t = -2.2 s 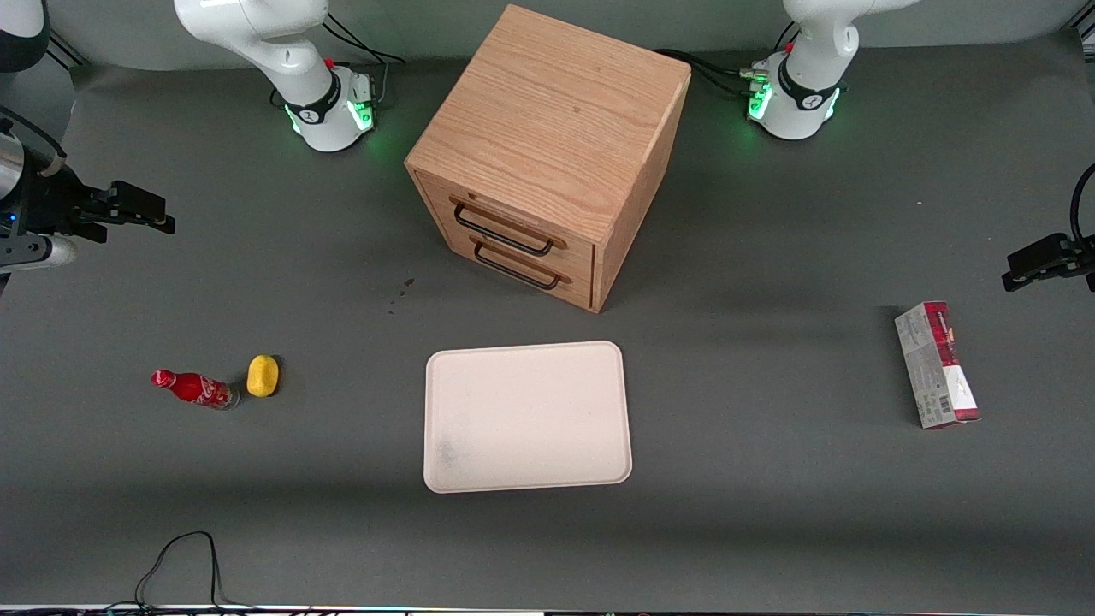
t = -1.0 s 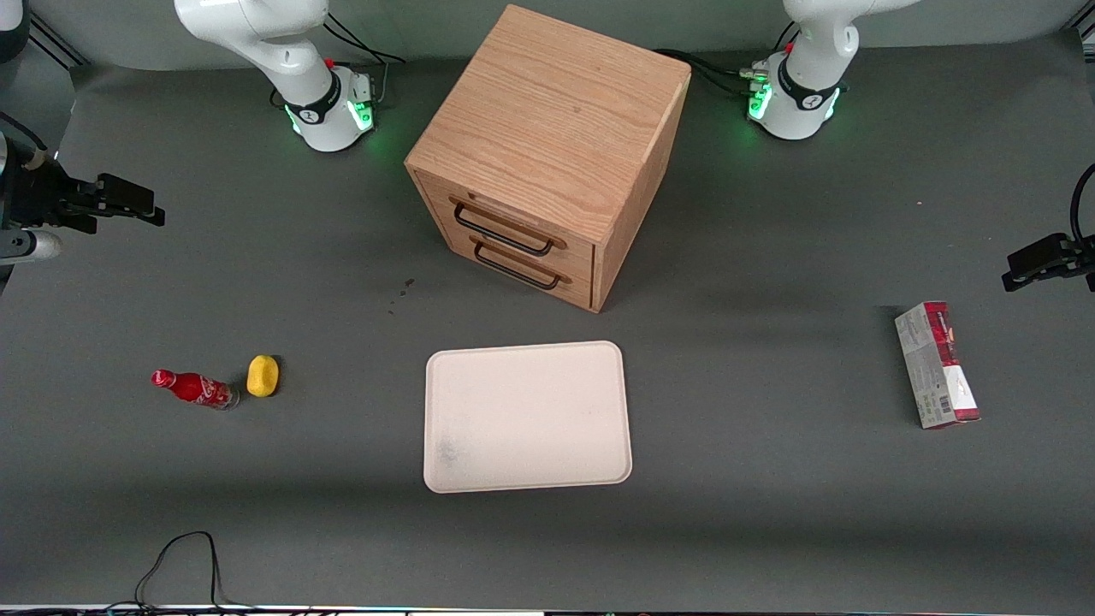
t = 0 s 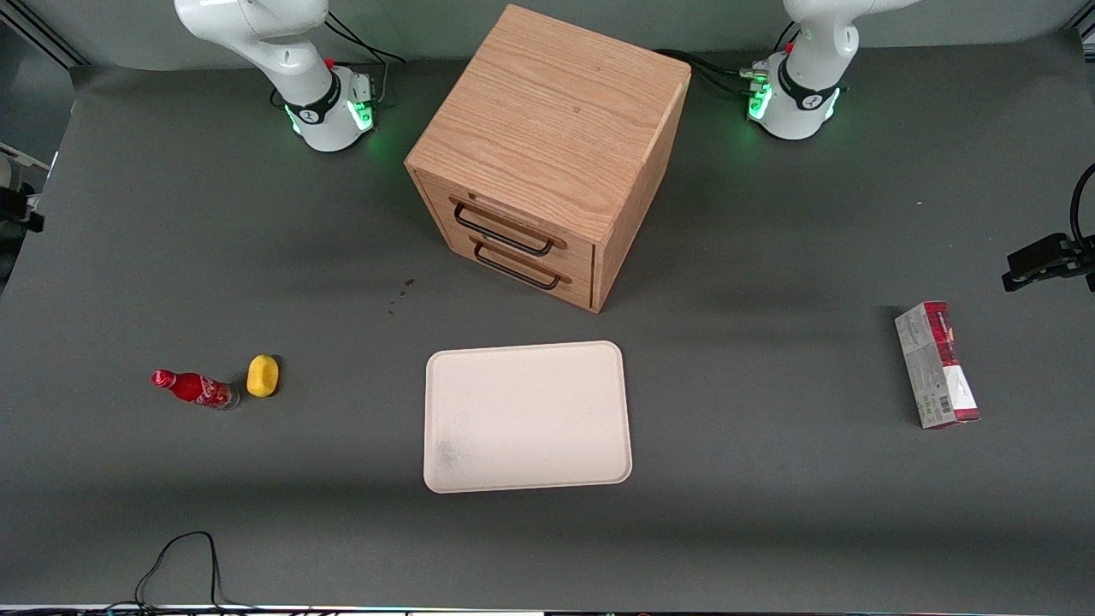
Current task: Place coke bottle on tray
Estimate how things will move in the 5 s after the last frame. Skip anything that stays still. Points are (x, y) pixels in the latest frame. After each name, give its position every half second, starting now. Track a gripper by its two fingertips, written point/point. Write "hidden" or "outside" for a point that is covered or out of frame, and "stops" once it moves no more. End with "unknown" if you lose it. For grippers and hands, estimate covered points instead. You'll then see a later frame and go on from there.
red coke bottle: (198, 390) (198, 390) (198, 390) (198, 390) (198, 390) (198, 390) (198, 390) (198, 390) (190, 384) (182, 370) (216, 373)
gripper: outside/(46, 225) outside/(48, 281) (36, 354)/(99, 349) (99, 371)/(153, 368) (121, 376)/(173, 373) (139, 380)/(189, 375) (145, 383)/(194, 377) (157, 383)/(187, 380) (162, 381)/(178, 379) (114, 357)/(132, 354) (59, 311)/(80, 308)

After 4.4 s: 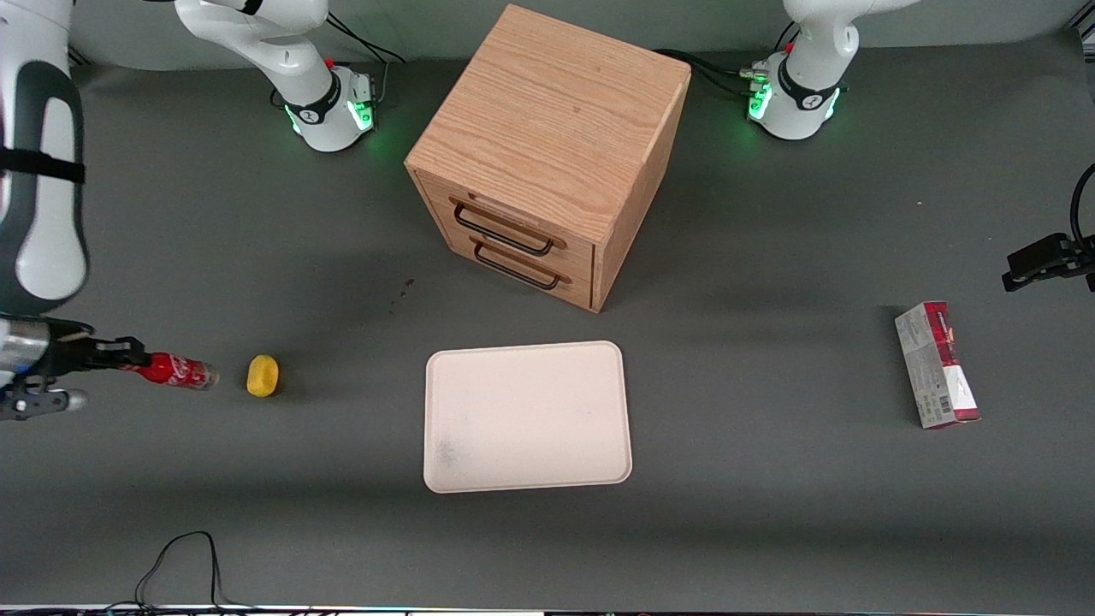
red coke bottle: (173, 370) (207, 372) (242, 374) (279, 379) (378, 432) (430, 450) stops
gripper: (133, 365)/(151, 362) (69, 322)/(90, 320) (84, 312)/(105, 310) (245, 369)/(265, 372) (356, 425)/(373, 428) (405, 437)/(422, 441) (414, 438)/(431, 440) (408, 436)/(439, 440) (385, 431)/(438, 439) (289, 401)/(345, 403) (216, 316)/(273, 311)

